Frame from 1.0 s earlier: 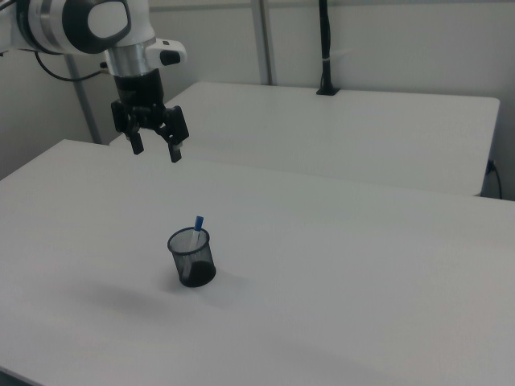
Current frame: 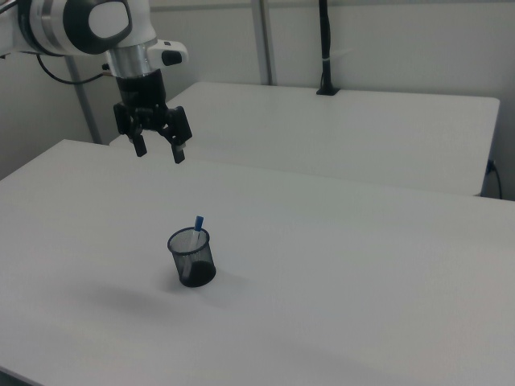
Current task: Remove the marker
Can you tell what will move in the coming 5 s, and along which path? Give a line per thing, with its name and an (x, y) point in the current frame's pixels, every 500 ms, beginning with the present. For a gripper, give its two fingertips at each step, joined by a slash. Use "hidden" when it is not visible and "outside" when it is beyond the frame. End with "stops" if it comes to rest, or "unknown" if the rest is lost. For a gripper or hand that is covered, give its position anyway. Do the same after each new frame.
blue and white marker: (192, 247) (192, 247) (192, 247) (192, 247) (192, 247) (186, 228) (178, 201) (161, 192) (133, 212) (125, 228) (130, 241)
gripper: (180, 161)/(146, 155) (214, 181)/(179, 175) (224, 207)/(190, 201) (214, 220)/(190, 216) (206, 227)/(193, 225) (202, 226)/(195, 224) (200, 189)/(193, 188) (163, 160)/(156, 159) (130, 187)/(124, 186) (133, 212)/(125, 210) (143, 213)/(127, 210)

